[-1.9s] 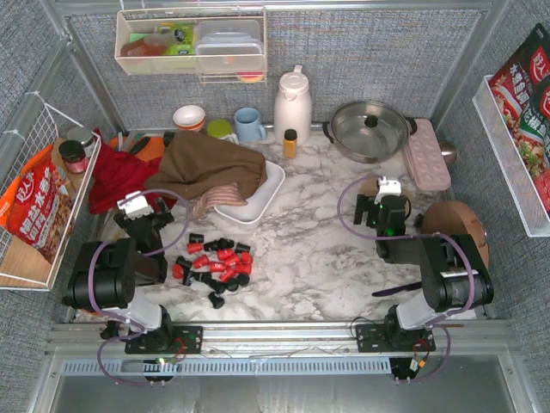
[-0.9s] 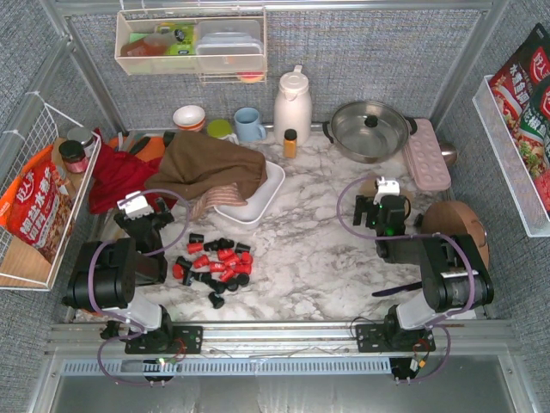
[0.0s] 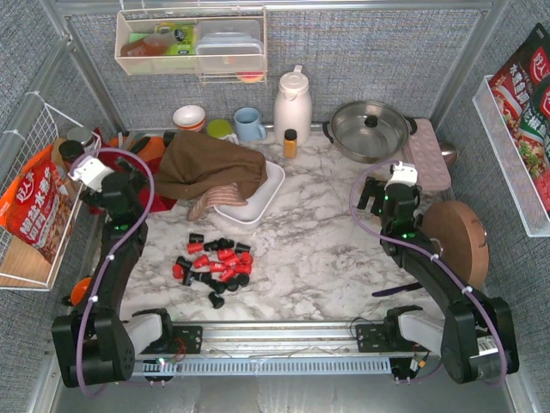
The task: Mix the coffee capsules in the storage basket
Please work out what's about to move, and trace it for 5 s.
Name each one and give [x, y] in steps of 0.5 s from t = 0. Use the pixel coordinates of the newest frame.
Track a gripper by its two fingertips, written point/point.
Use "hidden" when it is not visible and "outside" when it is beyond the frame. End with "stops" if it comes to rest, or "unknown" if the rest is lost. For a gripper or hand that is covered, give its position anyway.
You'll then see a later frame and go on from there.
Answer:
brown cloth: [208, 165] [208, 165] [208, 165] [208, 165] [208, 165] [208, 165] [198, 167] [180, 173] [161, 174] [151, 167] [156, 166]
robot's left gripper: [106, 192]/[128, 169] [138, 201]/[159, 181] [172, 169]/[192, 163] [196, 180]/[211, 181] [207, 182]/[218, 184] [209, 183]/[213, 184] [207, 174]/[207, 174] [169, 165]/[169, 165] [121, 164]/[121, 164] [110, 121]/[110, 121] [127, 143]/[127, 143]
robot's right gripper: [366, 191]/[396, 196] [357, 191]/[387, 195] [355, 191]/[384, 193] [352, 191]/[381, 193] [349, 192]/[378, 195] stops

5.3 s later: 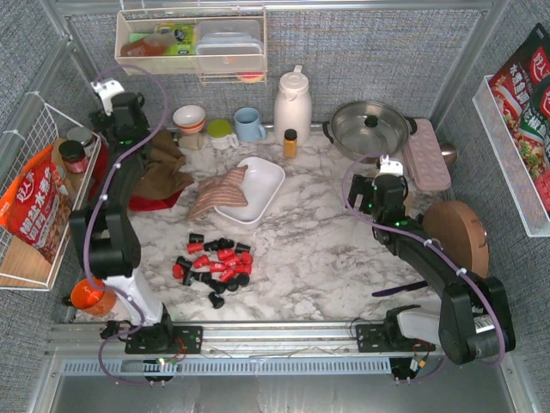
pink striped cloth: [218, 193] [218, 193] [218, 193] [218, 193] [218, 192] [212, 183] [199, 162] [189, 149] [188, 162] stops
robot's left gripper: [103, 132]/[128, 118] [130, 131]/[161, 122] [182, 186]/[209, 190] [187, 194]/[207, 197] [199, 201]/[207, 202] [189, 159]/[189, 159] [151, 89]/[151, 89] [159, 127]/[159, 127] [131, 161]/[153, 151] [131, 185]/[161, 171] [132, 206]/[164, 197]
robot's right gripper: [351, 192]/[380, 196] [353, 194]/[382, 198] [349, 205]/[377, 209] [347, 207]/[376, 210] [347, 206]/[376, 210] [350, 205]/[378, 209] [350, 206]/[379, 210] [350, 205]/[379, 209] [347, 206]/[376, 209] [328, 207]/[355, 204] [297, 202]/[323, 194]

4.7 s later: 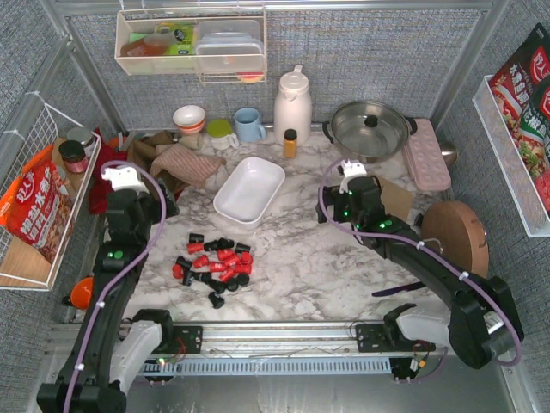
white storage basket: [249, 191] [249, 191] [249, 191] [249, 191] [249, 191] [253, 193] [265, 194] [278, 194] [291, 194] [304, 191] [315, 185]
robot's left gripper: [141, 203]/[171, 193] [129, 206]/[161, 196] [130, 206]/[162, 196] [132, 206]/[164, 196] [134, 206]/[165, 196] [133, 206]/[164, 197] stops
robot's right gripper: [317, 207]/[344, 201] [281, 195]/[305, 185] [270, 178]/[293, 168] [269, 172]/[287, 166] [271, 172]/[283, 166] [277, 176]/[282, 173] [292, 176]/[294, 175] [306, 185]/[308, 185] [322, 185]/[324, 185] [344, 192]/[346, 193] [349, 195]/[350, 196]

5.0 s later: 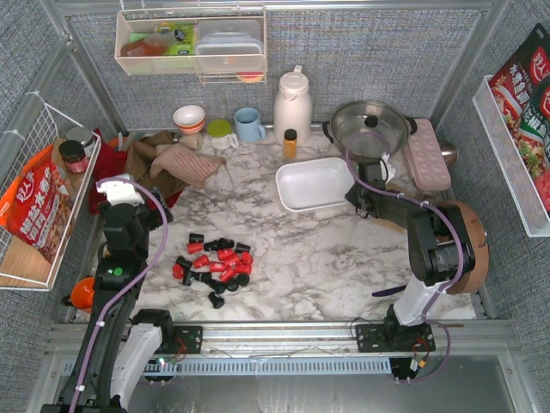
white storage basket: [315, 185] [315, 183] [314, 187] [307, 186] [300, 186] stops
robot's left gripper: [130, 209]/[162, 198] [130, 209]/[162, 198] [130, 209]/[162, 198] [130, 209]/[162, 198] [130, 209]/[162, 199] [133, 210]/[165, 200] [157, 222]/[183, 212] [183, 239]/[202, 232] [187, 242]/[207, 235] stops
robot's right gripper: [349, 195]/[350, 196] [347, 195]/[350, 197] [345, 194]/[353, 200] [338, 195]/[341, 198] [326, 196]/[333, 202] [324, 181]/[340, 185] [330, 212]/[347, 210] [323, 213]/[343, 210] [321, 214]/[341, 211] stops

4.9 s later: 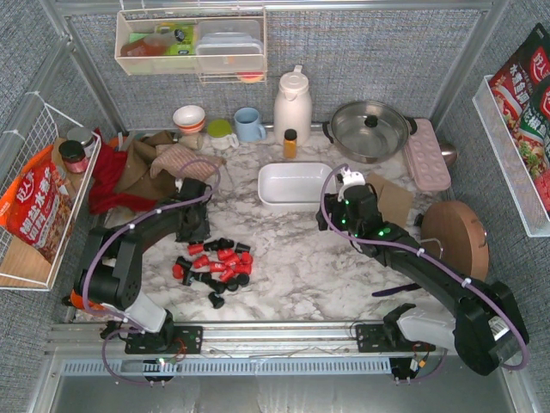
black coffee capsule: [196, 237] hidden [211, 184] [235, 204] [245, 213] [246, 215] [246, 216] hidden hidden [273, 188] [272, 187]
robot's left gripper: [189, 241]/[206, 237] [192, 222]/[206, 218] [202, 179]/[216, 182] [239, 199]/[247, 214] [246, 205]/[253, 221] [247, 205]/[254, 222] [248, 206]/[256, 224] [241, 195]/[257, 227] [193, 169]/[226, 180] [184, 174]/[217, 174] [190, 178]/[222, 178]
robot's right gripper: [317, 215]/[337, 212] [316, 215]/[336, 212] [312, 207]/[332, 203] [300, 206]/[320, 199] [255, 211]/[272, 201] [242, 216]/[257, 206] [240, 217]/[246, 213] [247, 208]/[254, 204] [278, 170]/[286, 168] [264, 179]/[280, 174] [278, 185]/[300, 175]

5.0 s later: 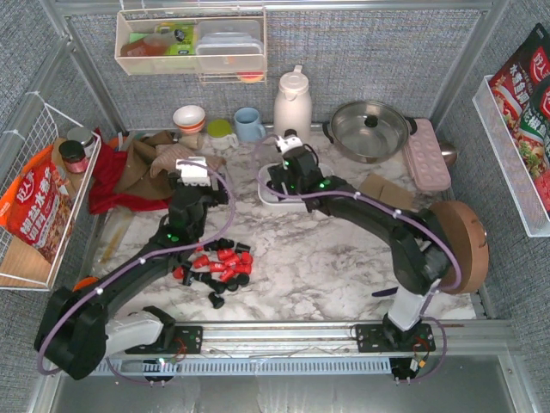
red coffee capsule: [178, 271] hidden hidden hidden hidden hidden hidden [231, 183] [262, 173] [271, 175] [269, 182]
robot's left gripper: [190, 179]/[222, 178] [181, 217]/[209, 205] [165, 257]/[189, 238] [165, 270]/[187, 252] [169, 276]/[181, 264] [171, 277]/[181, 267] [176, 250]/[184, 244] [212, 189]/[221, 186] [260, 167]/[268, 165] [260, 182]/[273, 180] [243, 194]/[259, 191]
robot's right gripper: [280, 186]/[303, 176] [319, 179]/[351, 171] [330, 205]/[362, 202] [322, 207]/[353, 203] [322, 208]/[353, 203] [322, 208]/[352, 204] [321, 208]/[351, 204] [318, 211]/[348, 206] [322, 210]/[352, 207] [320, 211]/[350, 207] [298, 221]/[325, 211]

